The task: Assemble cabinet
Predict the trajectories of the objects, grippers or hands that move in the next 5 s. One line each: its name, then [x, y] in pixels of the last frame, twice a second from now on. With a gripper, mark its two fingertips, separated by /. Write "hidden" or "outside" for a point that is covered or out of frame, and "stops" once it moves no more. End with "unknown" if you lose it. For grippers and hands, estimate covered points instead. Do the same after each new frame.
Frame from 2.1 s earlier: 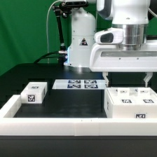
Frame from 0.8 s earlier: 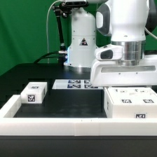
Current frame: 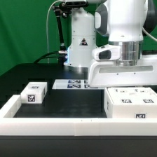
white two-door cabinet body: [134, 104] [133, 104] [133, 100] [132, 97] [132, 94] [130, 91] [127, 88] [126, 89] [128, 94] stops
gripper: [114, 102]/[134, 101] [121, 101]/[128, 101] [121, 94]/[128, 94] [122, 85]/[130, 84] [121, 78]/[128, 78] [121, 75]/[128, 74] [120, 62]/[127, 62] [121, 59]/[127, 59] [124, 56]/[128, 56] [110, 56]/[141, 55] [110, 60]/[140, 59]

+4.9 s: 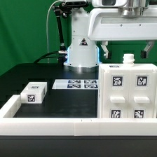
white rectangular cabinet top block: [34, 93] [34, 93] [34, 93] [34, 93] [34, 93] [34, 93] [34, 93] [34, 93] [35, 93] [36, 93] [53, 76]
gripper: [110, 58]/[141, 58] [108, 65]/[137, 65] [77, 70]/[105, 69] [57, 71]/[86, 70] [37, 73]/[65, 72] [27, 77]/[55, 77] [23, 83]/[51, 83] [23, 88]/[50, 88] [22, 91]/[46, 91] [26, 91]/[44, 91] [39, 75]/[58, 74]

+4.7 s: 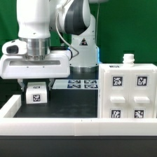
white rectangular cabinet top block: [37, 93] [65, 65] [93, 38] [98, 38] [108, 42] [121, 47] [124, 47] [126, 46] [127, 46] [128, 47] [129, 48]
gripper: [26, 91]/[45, 90] [50, 57]/[70, 56] [80, 37]/[102, 36] [80, 38]/[102, 37] [98, 40]/[123, 39] [106, 45]/[131, 45] [118, 46]/[145, 45] [115, 46]/[141, 45] [111, 46]/[138, 45] [114, 46]/[141, 45] [112, 47]/[139, 45]

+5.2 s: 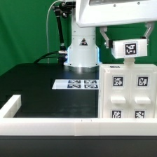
white two-door cabinet body: [129, 95] [130, 95] [132, 95] [132, 95] [132, 95] [135, 95] [137, 95] stops
white rectangular cabinet top block: [129, 49] [132, 51] [134, 52] [135, 53] [132, 54] [135, 54] [138, 55] stops
gripper: [113, 47]/[140, 45] [117, 52]/[144, 50] [118, 53]/[146, 51] [118, 53]/[146, 51] [119, 53]/[147, 51] [127, 53]/[147, 52] [137, 53]/[144, 53] [142, 52]/[141, 54] [146, 48]/[144, 50] [148, 44]/[149, 45] [139, 42]/outside

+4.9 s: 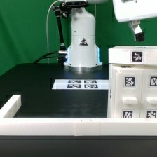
gripper: [141, 41]/outside [133, 44]/outside [135, 45]/outside [135, 47]/[149, 42] [134, 55]/[146, 49] [135, 55]/[144, 51] [130, 55]/[151, 51] [128, 54]/[155, 52] [128, 54]/[154, 53] [133, 53]/[148, 54] [140, 52]/[143, 54]

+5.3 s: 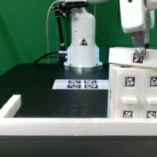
gripper: [144, 52]/[141, 55] [147, 48]/[146, 50] [145, 41]/outside [139, 42]/outside [131, 44]/outside [130, 46]/outside [137, 51]/[154, 48] [133, 56]/[150, 52] [133, 56]/[147, 53] [129, 55]/[153, 53] [127, 55]/[155, 54]

